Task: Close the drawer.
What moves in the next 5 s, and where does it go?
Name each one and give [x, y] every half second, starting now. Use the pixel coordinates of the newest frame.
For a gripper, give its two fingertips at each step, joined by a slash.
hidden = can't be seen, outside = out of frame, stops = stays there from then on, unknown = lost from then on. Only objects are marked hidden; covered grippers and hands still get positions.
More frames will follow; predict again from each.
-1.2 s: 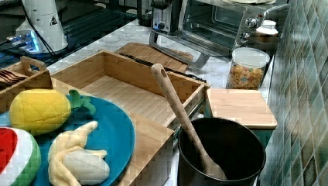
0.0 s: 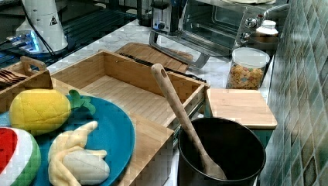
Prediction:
wooden drawer with black handle: [134, 94] [134, 94] [134, 94] [134, 94] [133, 94] [128, 98] [120, 105] [100, 123] [86, 136] [84, 138] [84, 138]
black robot gripper: outside outside [177, 50]/[180, 50] [172, 59]/[175, 59] [166, 67]/[169, 68] [160, 73]/[163, 74] [153, 78]/[156, 79] [132, 92]/[135, 93] [117, 103]/[120, 104] [114, 104]/[117, 105] [113, 103]/[116, 104]

